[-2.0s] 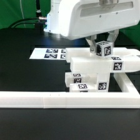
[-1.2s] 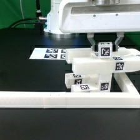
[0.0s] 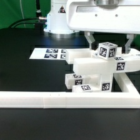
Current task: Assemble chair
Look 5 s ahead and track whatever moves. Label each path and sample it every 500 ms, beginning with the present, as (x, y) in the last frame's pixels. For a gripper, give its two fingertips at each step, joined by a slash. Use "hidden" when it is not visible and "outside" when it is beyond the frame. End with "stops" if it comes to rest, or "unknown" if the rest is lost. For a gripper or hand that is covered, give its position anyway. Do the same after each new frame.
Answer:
gripper: (97, 50)/(121, 52) (93, 51)/(122, 51) (95, 51)/(121, 49) (94, 53)/(115, 48) (100, 52)/(110, 50) (100, 51)/(112, 50) (100, 50)/(113, 51) (102, 50)/(114, 51) (97, 49)/(120, 51) (94, 51)/(122, 50) (96, 53)/(118, 49)

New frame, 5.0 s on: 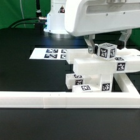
gripper: (96, 53)/(118, 49) (102, 52)/(110, 49) (101, 51)/(111, 50) (100, 51)/(112, 50) (101, 50)/(114, 51) (103, 50)/(115, 51) (103, 50)/(113, 52) (101, 49)/(118, 52) (99, 50)/(126, 52) (96, 51)/(125, 50) (96, 52)/(121, 48)

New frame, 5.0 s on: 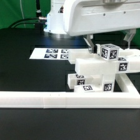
gripper: (96, 52)/(121, 48) (99, 53)/(113, 50) (101, 52)/(112, 50) (101, 51)/(113, 51) (102, 51)/(114, 51) (104, 50)/(115, 52) (101, 49)/(121, 53) (97, 50)/(125, 52) (98, 50)/(127, 49) (95, 52)/(120, 49) (102, 51)/(112, 50)

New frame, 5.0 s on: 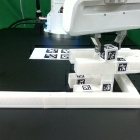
white tagged chair nut: (109, 53) (109, 53) (109, 53) (108, 53) (109, 52) (111, 53) (113, 53) stops
white chair assembly: (106, 71) (106, 71) (107, 71) (107, 71) (108, 70) (109, 70) stops
gripper: (102, 51)/(112, 50) (102, 51)/(114, 50) (102, 50)/(115, 51) (103, 50)/(115, 51) (106, 49)/(116, 51) (108, 49)/(118, 52) (100, 49)/(126, 52) (99, 49)/(128, 50) (99, 51)/(126, 49) (104, 51)/(121, 48) (107, 50)/(118, 49)

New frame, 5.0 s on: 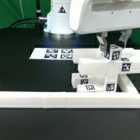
white tagged chair nut: (113, 53) (113, 53) (114, 53) (114, 53) (115, 53) stops
white chair assembly: (109, 70) (109, 70) (110, 70) (111, 71) (113, 71) stops
gripper: (107, 50)/(118, 49) (107, 50)/(119, 49) (107, 49)/(120, 50) (108, 49)/(121, 50) (111, 48)/(122, 50) (107, 48)/(127, 51) (103, 49)/(132, 50) (103, 50)/(130, 49) (103, 51)/(127, 48) (109, 50)/(121, 49) (110, 50)/(122, 50)

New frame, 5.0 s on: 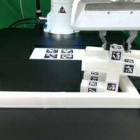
white tagged chair nut: (116, 53) (114, 53) stops
gripper: (110, 50)/(122, 50) (107, 49)/(120, 50) (99, 38)/(128, 38) (97, 34)/(125, 34) (92, 35)/(116, 35) (90, 38)/(114, 36) (94, 44)/(116, 44) (87, 49)/(108, 48) (85, 53)/(105, 52) (84, 56)/(104, 56) (83, 62)/(102, 62)

